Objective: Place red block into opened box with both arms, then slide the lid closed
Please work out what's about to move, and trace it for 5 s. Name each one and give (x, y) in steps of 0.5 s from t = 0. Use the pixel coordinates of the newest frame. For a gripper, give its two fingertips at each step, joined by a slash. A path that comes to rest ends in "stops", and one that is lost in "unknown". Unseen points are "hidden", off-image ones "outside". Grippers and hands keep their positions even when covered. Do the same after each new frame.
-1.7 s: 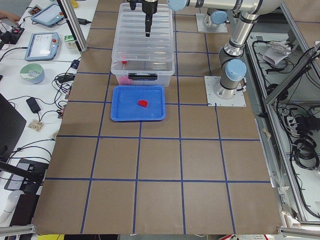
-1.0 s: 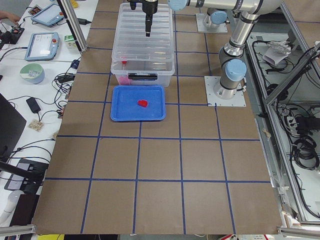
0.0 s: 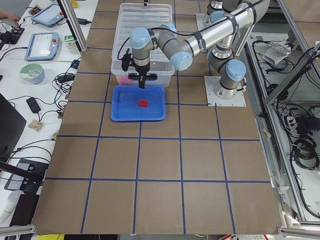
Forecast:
red block: (142, 103) (142, 103) (142, 103) (141, 102) (139, 98) (135, 86) (134, 67) (138, 59) (143, 66) hidden hidden
clear ribbed plastic lid: (144, 32) (144, 29) (145, 27) (145, 22) (146, 19) stops
left gripper: (142, 89)/(142, 83) (142, 100)/(142, 93) (142, 111)/(143, 104) (142, 109)/(142, 102) (140, 103)/(140, 98) (137, 91)/(137, 86) (136, 72)/(135, 67) (139, 64)/(137, 60) (144, 69)/(143, 65) (144, 62)/(143, 58) (142, 52)/(141, 48)

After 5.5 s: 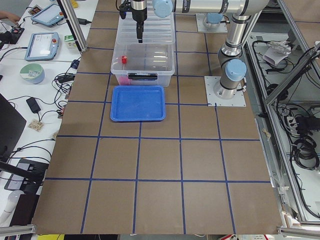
clear ribbed plastic lid: (146, 18) (146, 18) (146, 18) (146, 18) (146, 18) (147, 20) (148, 27) (148, 35) (147, 37) (146, 39) (145, 40)

